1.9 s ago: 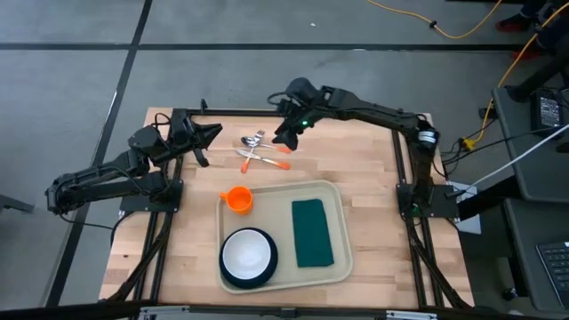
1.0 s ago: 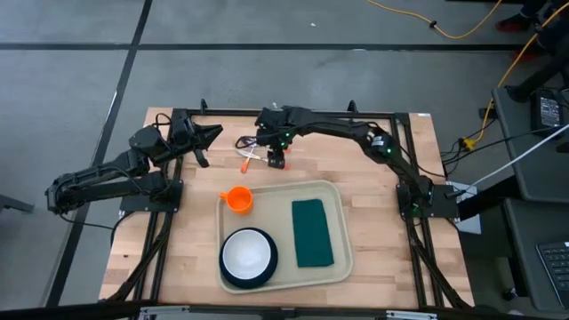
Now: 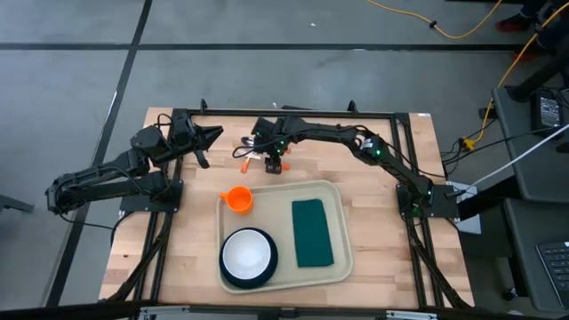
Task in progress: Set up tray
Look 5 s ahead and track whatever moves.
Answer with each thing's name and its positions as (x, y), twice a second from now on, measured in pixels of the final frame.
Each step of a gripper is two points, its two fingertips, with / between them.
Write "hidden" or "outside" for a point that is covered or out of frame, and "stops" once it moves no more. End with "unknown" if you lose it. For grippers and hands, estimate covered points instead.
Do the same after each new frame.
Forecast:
orange-handled knife: (264, 159) (264, 159) (264, 157) (261, 156) (264, 139) (273, 137) (286, 143) (323, 130) (368, 118) (385, 136) (371, 161)
robot's right gripper: (267, 164)/(268, 154) (268, 164)/(269, 156) (268, 160)/(268, 159) (267, 159)/(267, 157) (267, 144)/(267, 142) (281, 140)/(282, 139) (295, 155)/(296, 153) (327, 145)/(328, 143) (369, 132)/(369, 130) (391, 144)/(391, 142) (377, 168)/(377, 166)

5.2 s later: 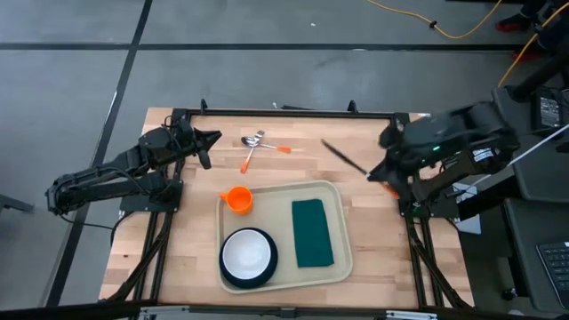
orange-handled knife: (363, 172) (351, 194) (338, 207) (332, 202) (327, 216) (323, 225) (323, 229) stops
robot's right gripper: (369, 179)/(370, 177) (355, 200)/(356, 198) (341, 213)/(342, 212) (331, 208)/(332, 207) (322, 219)/(323, 219) (320, 232)/(321, 232) (319, 238)/(320, 238) stops

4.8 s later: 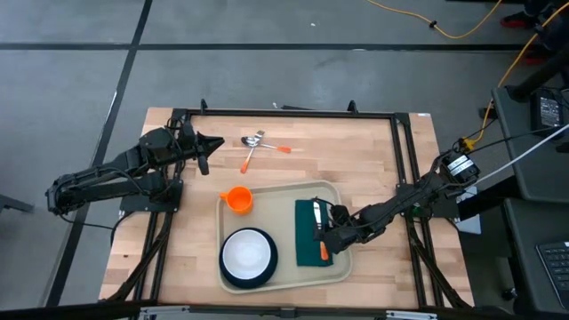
robot's right gripper: (319, 237)/(325, 237) (311, 235)/(317, 235) (308, 230)/(312, 229) (302, 211)/(302, 211) (321, 184)/(321, 184) (321, 183)/(321, 183) (317, 186)/(317, 186) (315, 192)/(315, 192) (314, 192)/(314, 192) (313, 193)/(313, 193) (314, 196)/(314, 196)

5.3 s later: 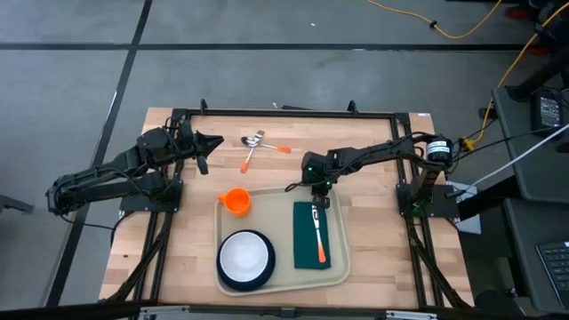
robot's left gripper: (223, 138)/(224, 139) (223, 138)/(224, 139) (223, 138)/(224, 139) (223, 137)/(224, 139) (227, 127)/(228, 128) (228, 126)/(229, 127) (232, 128)/(232, 130) (239, 130)/(240, 131) (245, 141)/(246, 143) (243, 134)/(245, 135) (253, 148)/(255, 148)
robot's right gripper: (312, 194)/(312, 194) (310, 192)/(310, 192) (295, 180)/(295, 180) (277, 156)/(277, 155) (266, 146)/(266, 146) (315, 120)/(315, 120) (336, 153)/(336, 153) (341, 169)/(341, 169) stops

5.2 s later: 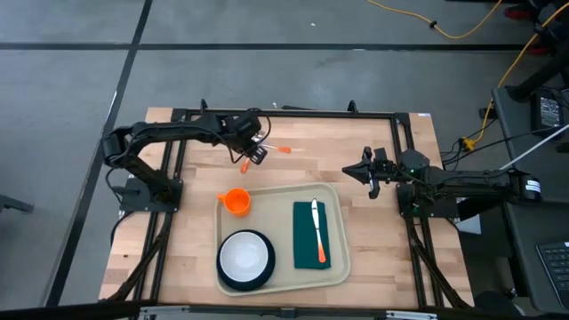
orange-handled fork: (252, 151) (252, 151) (252, 151) (252, 151) (252, 151) (258, 145) (266, 138) (274, 139) (280, 152) (277, 155) (280, 162)
robot's left gripper: (254, 149)/(255, 150) (250, 147)/(258, 151) (247, 156)/(254, 161) (247, 155)/(254, 159) (248, 152)/(253, 156) (254, 155)/(254, 155) (256, 151)/(256, 151) (279, 133)/(279, 133) (280, 156)/(280, 156) (274, 160)/(274, 160) (275, 167)/(275, 167)
robot's right gripper: (342, 169)/(342, 169) (342, 169)/(342, 169) (342, 170)/(342, 169) (342, 170)/(342, 169) (342, 170)/(342, 169) (342, 168)/(342, 168) (342, 168)/(342, 168) (347, 157)/(347, 157) (343, 135)/(344, 130) (331, 138)/(331, 124) (320, 143)/(319, 127)

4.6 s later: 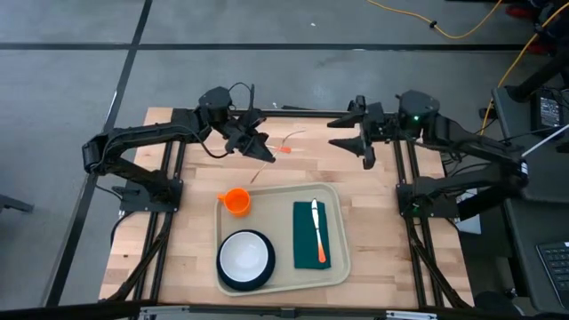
orange-handled fork: (276, 156) (281, 164) (288, 162) (292, 161) (294, 161) (294, 159) (294, 159) (293, 159) (293, 161) (296, 167) (301, 182)
robot's left gripper: (274, 160)/(274, 160) (277, 169)/(277, 169) (288, 165)/(288, 165) (289, 166)/(289, 166) (290, 165)/(289, 165) (292, 165)/(292, 165) (292, 164)/(291, 164) (292, 164)/(291, 164) (291, 165)/(291, 165) (294, 162)/(292, 161) (294, 156)/(288, 153)
robot's right gripper: (329, 140)/(328, 125) (320, 142)/(319, 126) (321, 150)/(318, 134) (320, 149)/(319, 132) (320, 147)/(319, 133) (320, 147)/(319, 133) (320, 147)/(319, 133) (320, 147)/(319, 133) (317, 142)/(317, 141) (316, 147)/(316, 146) (321, 157)/(321, 157)

